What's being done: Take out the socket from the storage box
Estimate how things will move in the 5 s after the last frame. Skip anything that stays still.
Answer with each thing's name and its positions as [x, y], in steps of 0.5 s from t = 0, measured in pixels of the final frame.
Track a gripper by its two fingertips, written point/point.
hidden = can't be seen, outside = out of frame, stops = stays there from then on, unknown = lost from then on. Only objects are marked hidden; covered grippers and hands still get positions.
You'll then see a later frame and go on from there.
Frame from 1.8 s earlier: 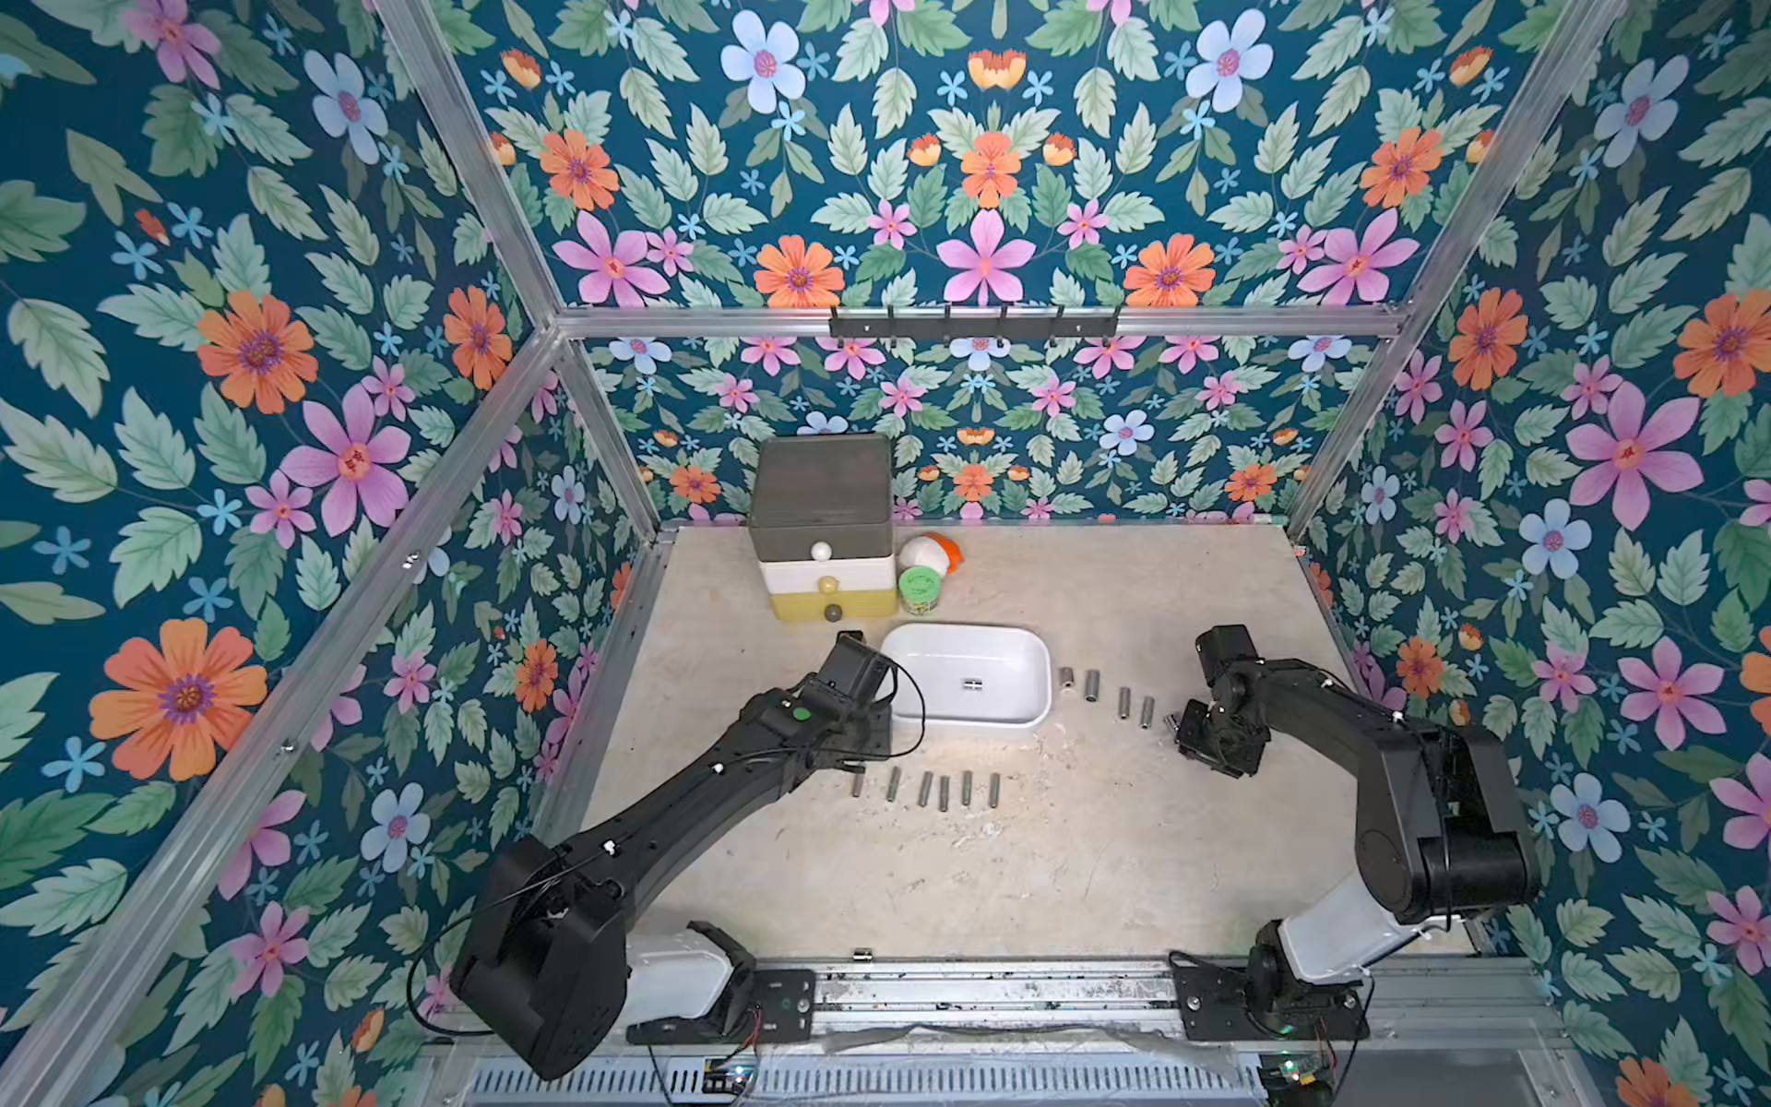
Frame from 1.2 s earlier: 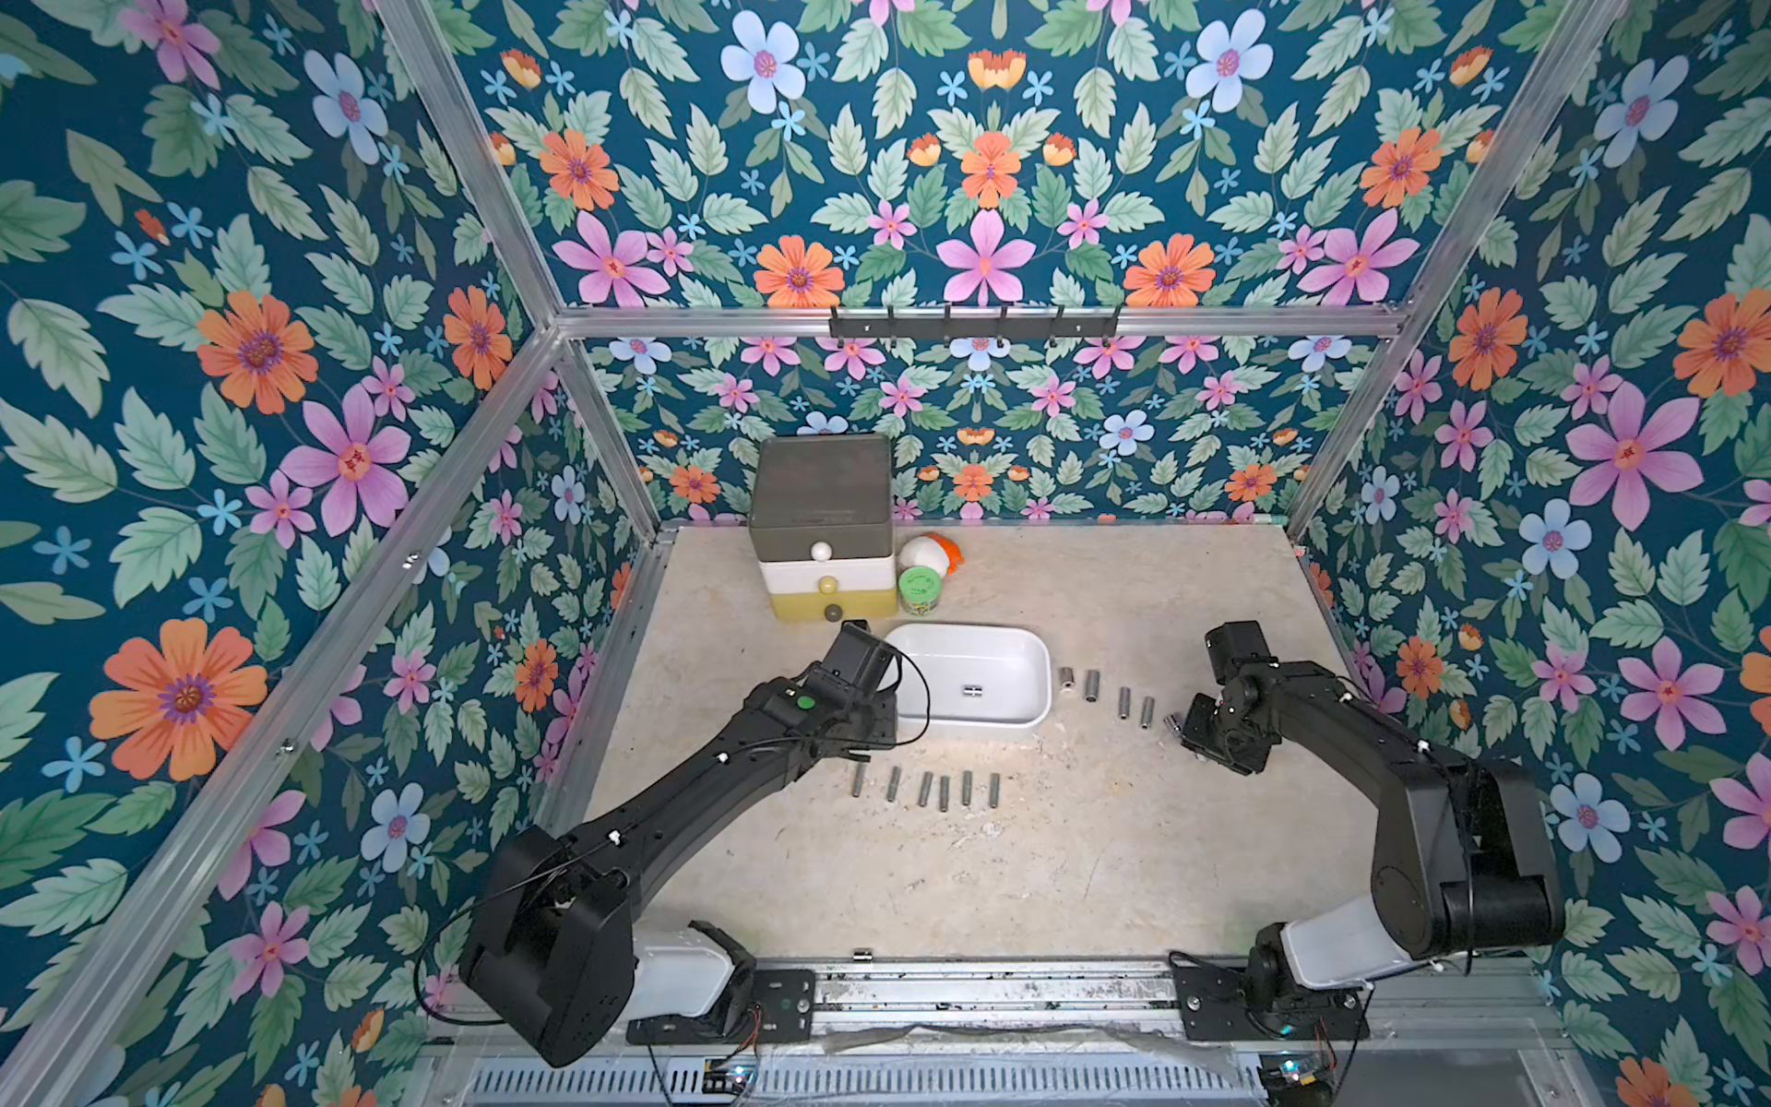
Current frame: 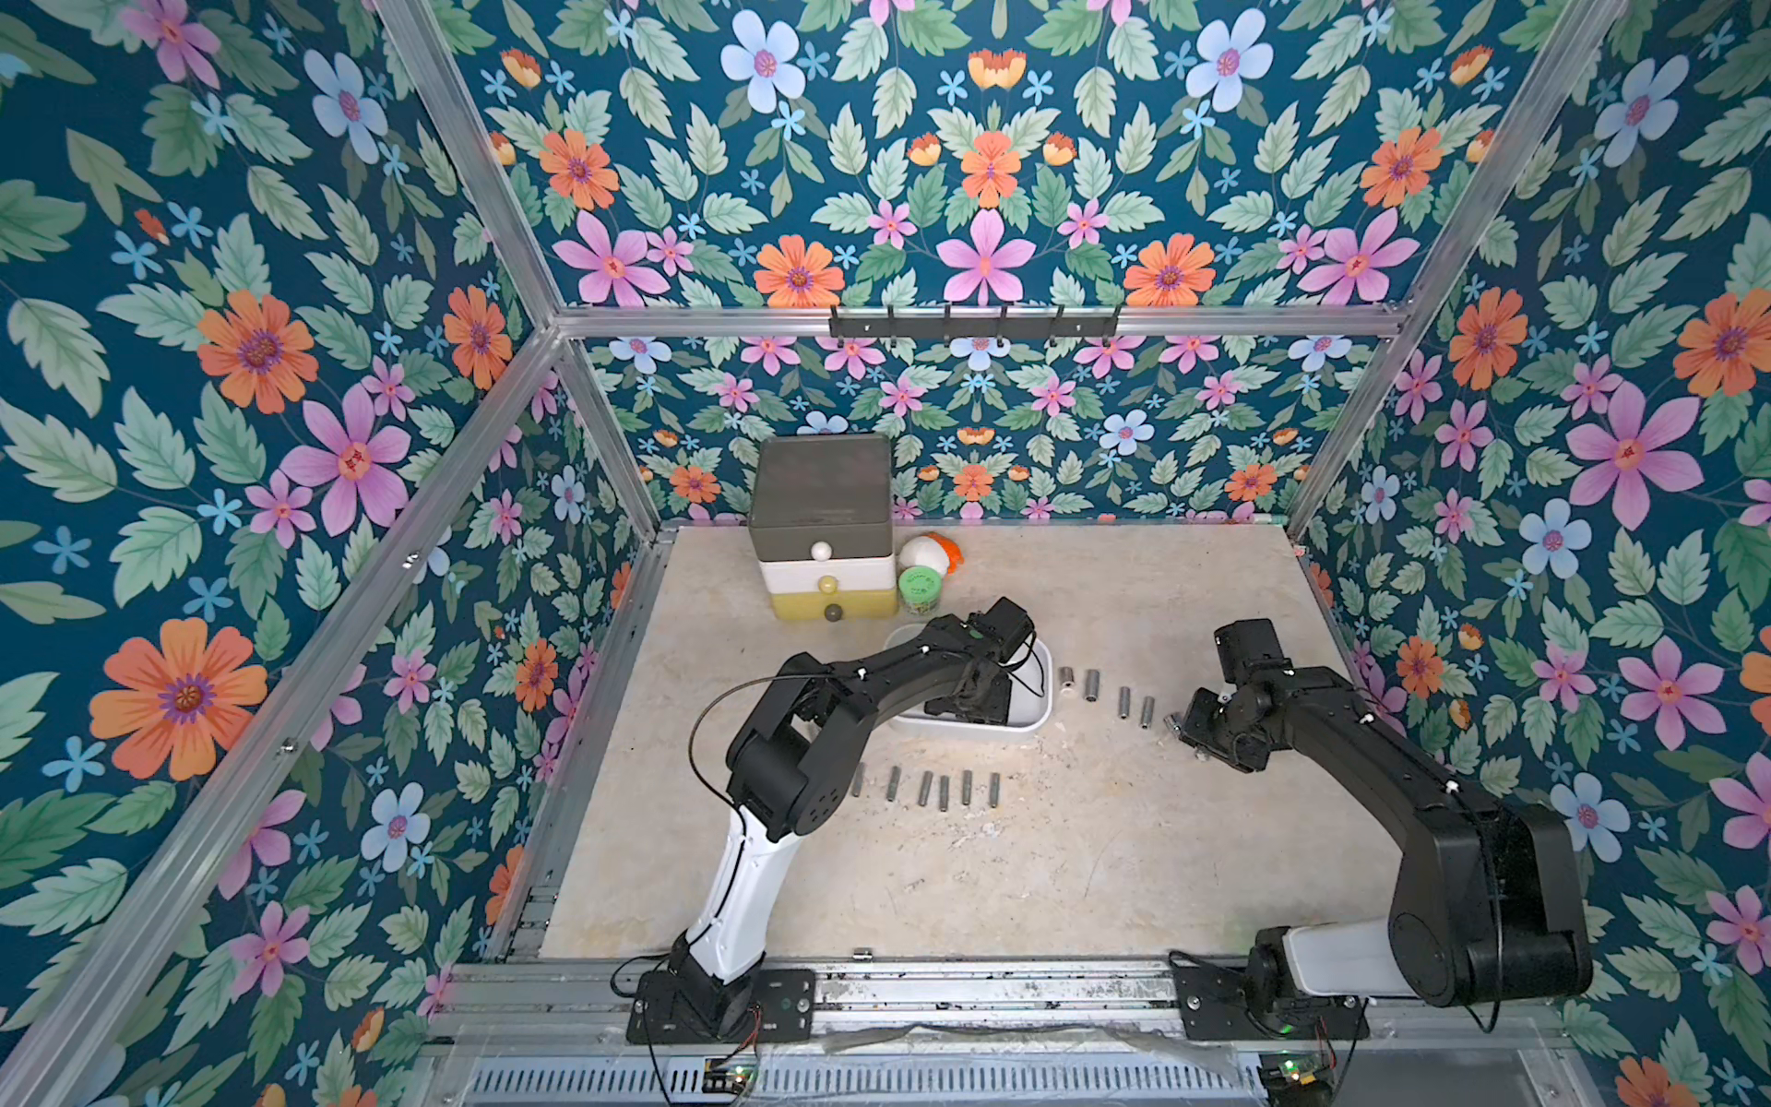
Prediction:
small metal socket: hidden [971, 711] hidden hidden hidden hidden [985, 667] hidden hidden hidden hidden
robot's left gripper: [948, 707]/[991, 714] [970, 699]/[985, 701] [982, 677]/[984, 678] [921, 675]/[941, 675] [875, 695]/[900, 694] [872, 692]/[898, 691] [882, 676]/[911, 676] [904, 672]/[941, 674] [945, 668]/[992, 672] [960, 659]/[998, 663] [972, 655]/[982, 656]
robot's right gripper: [1182, 736]/[1213, 752] [1177, 739]/[1208, 754] [1176, 740]/[1206, 755] [1073, 689]/[1105, 697] [1036, 686]/[1058, 690] [1047, 689]/[1050, 690] stops

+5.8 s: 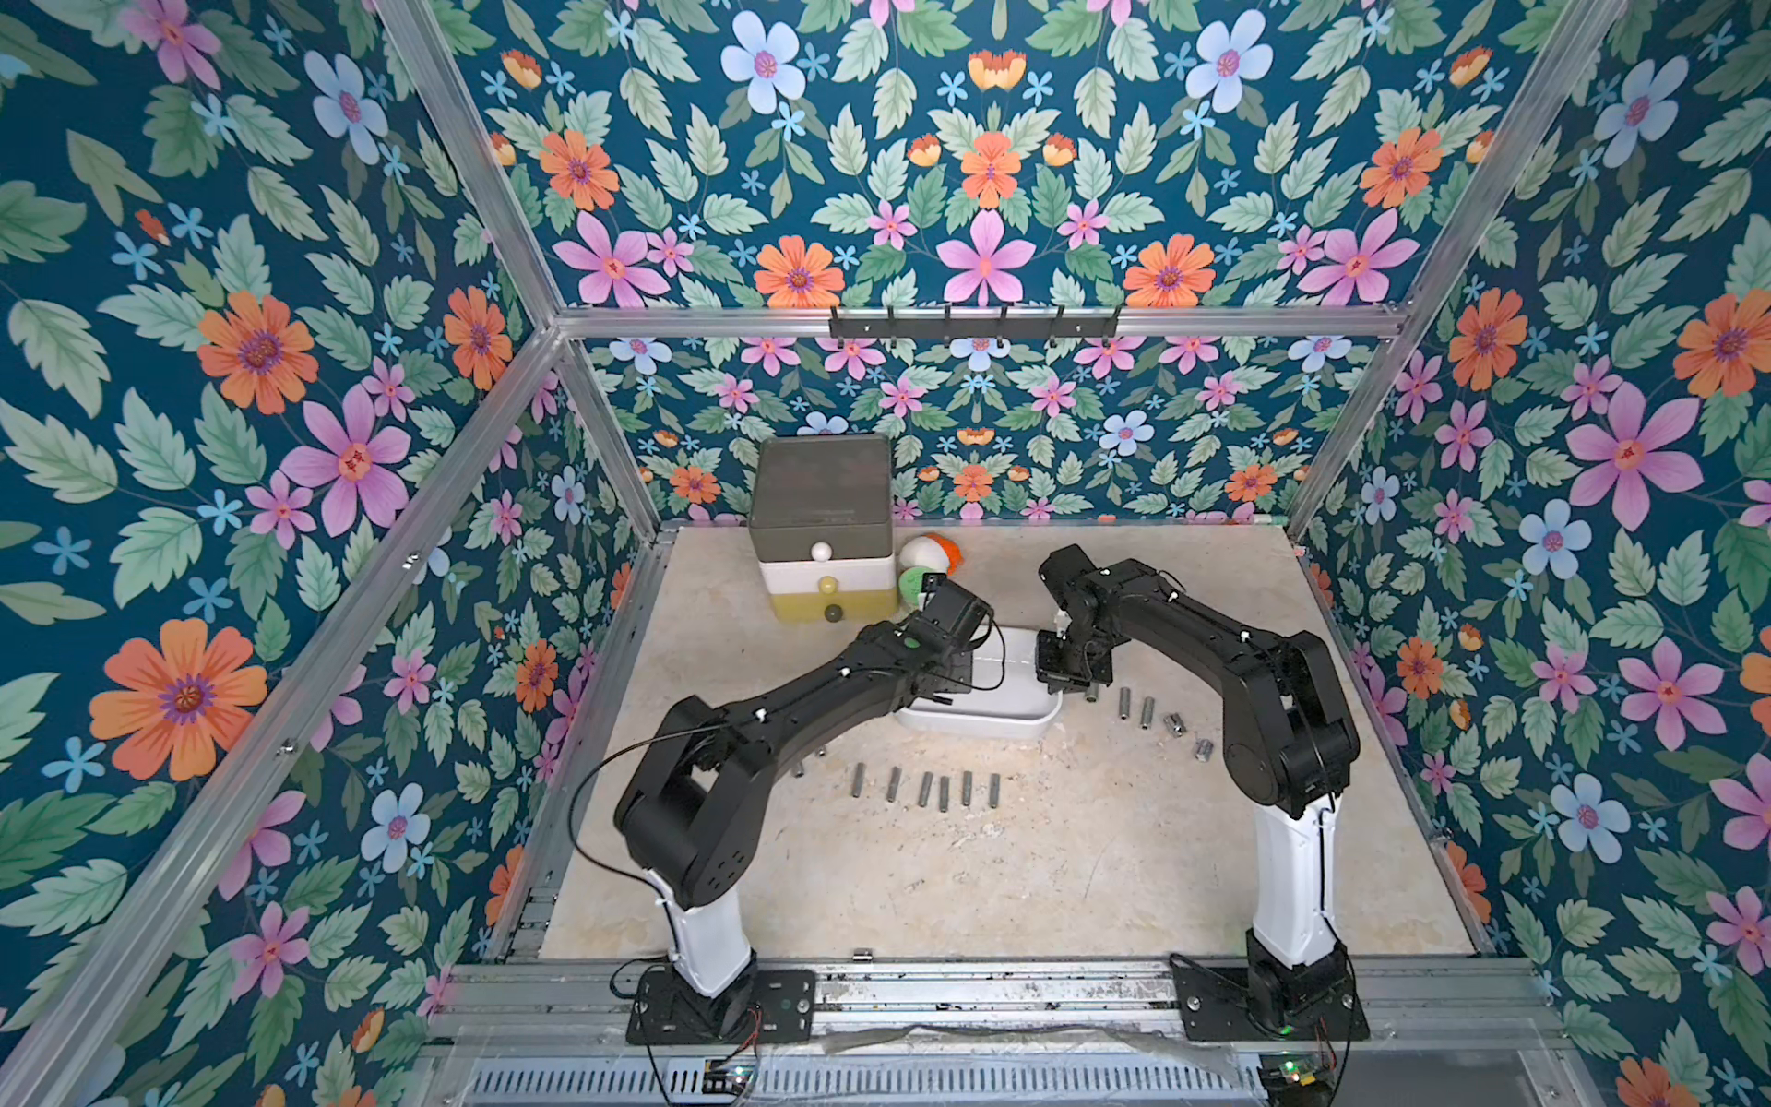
small metal socket: [938, 697] hidden hidden hidden hidden hidden hidden hidden [797, 825] [807, 841] [829, 873]
robot's left gripper: [929, 663]/[945, 663] [795, 753]/[813, 747] [754, 807]/[769, 796] [762, 797]/[777, 786] [760, 791]/[774, 781] [758, 794]/[779, 780] [747, 789]/[774, 770] [744, 796]/[771, 777] [742, 792]/[777, 769] [745, 787]/[781, 764] [730, 712]/[781, 684]
robot's right gripper: [1050, 689]/[1053, 690] [1047, 677]/[1051, 677] [1044, 685]/[1048, 685] [1043, 686]/[1046, 686] [1043, 686]/[1047, 686] [1043, 686]/[1047, 687] [1040, 681]/[1044, 681] [1035, 692]/[1038, 692] [1023, 676]/[1043, 678] [1030, 655]/[1054, 658] [1071, 615]/[1102, 617]

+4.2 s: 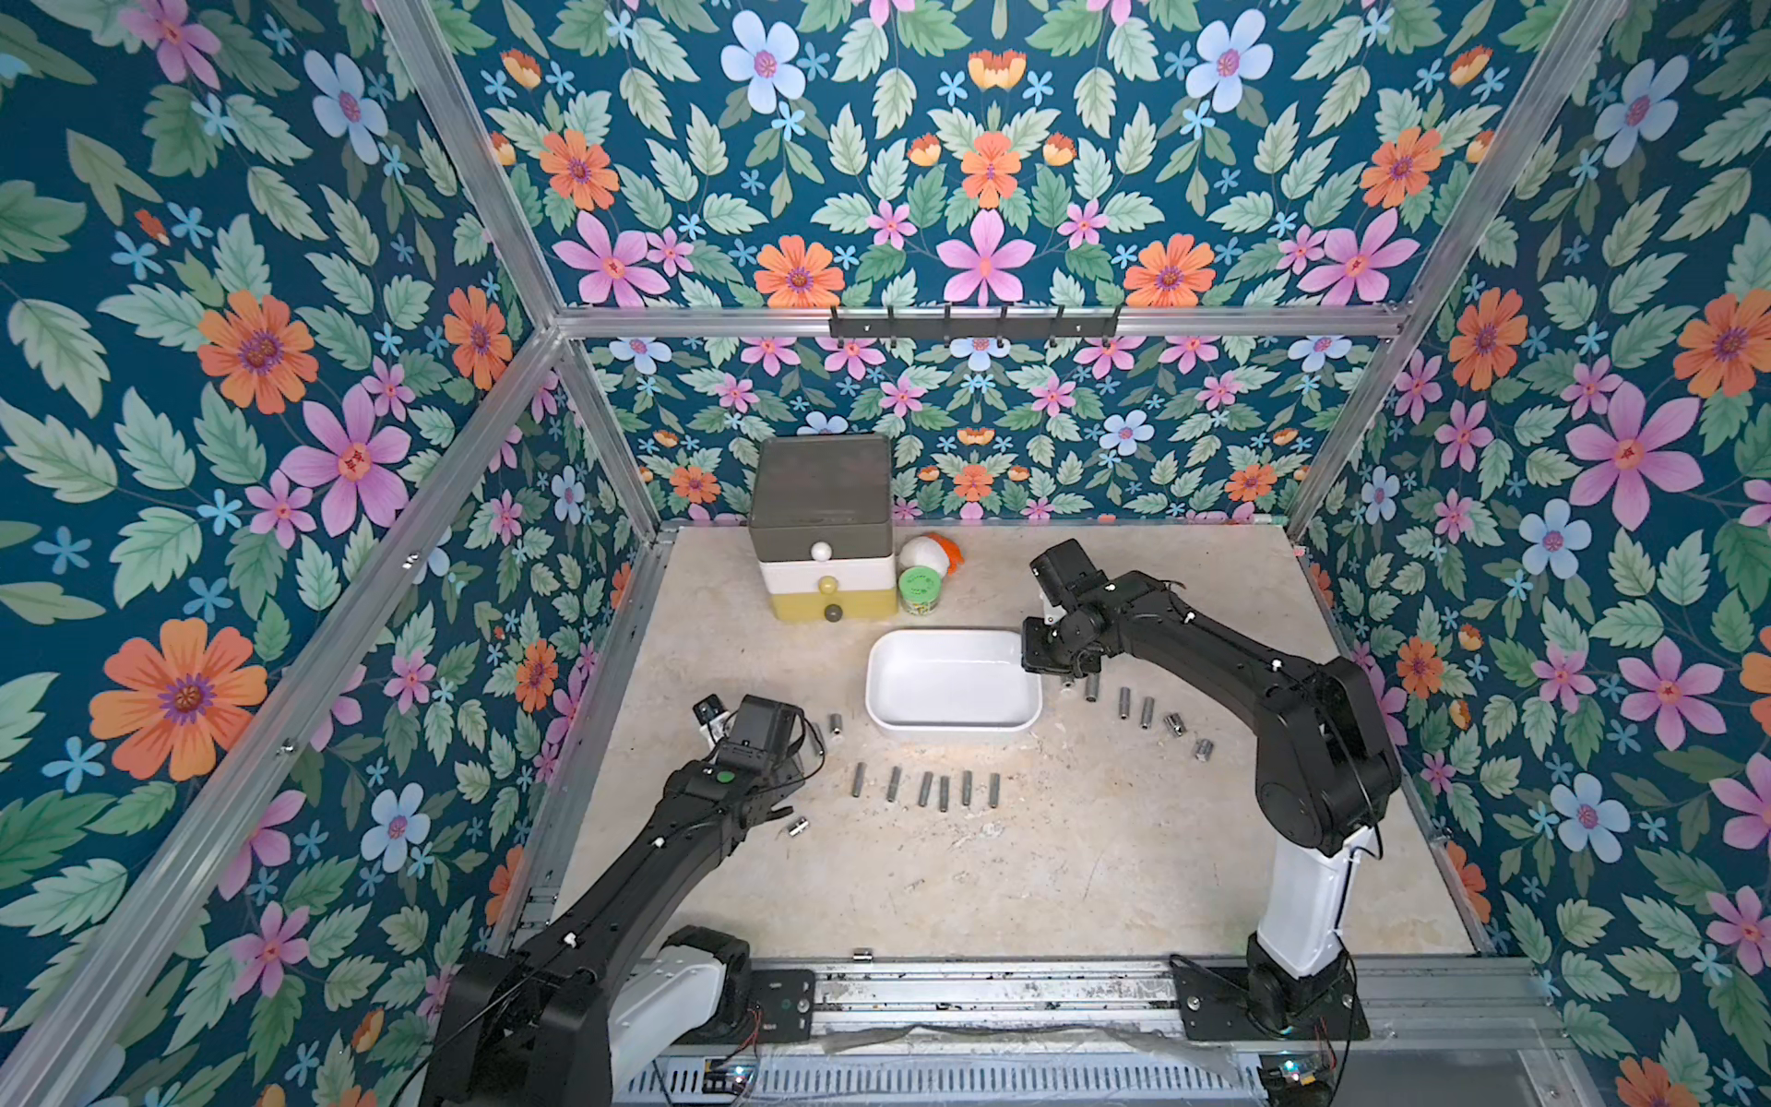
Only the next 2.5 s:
small metal socket: [797, 825] [816, 855] [840, 889] [864, 932] stops
robot's left gripper: [742, 788]/[778, 765] [744, 759]/[789, 731] [708, 687]/[777, 657] [695, 706]/[766, 688] [688, 682]/[755, 669] [693, 673]/[760, 662]
robot's right gripper: [1024, 662]/[1047, 665] [1044, 644]/[1068, 647] [1114, 609]/[1181, 614] [1242, 679]/[1312, 713] [1235, 686]/[1303, 714] [1233, 668]/[1300, 694]

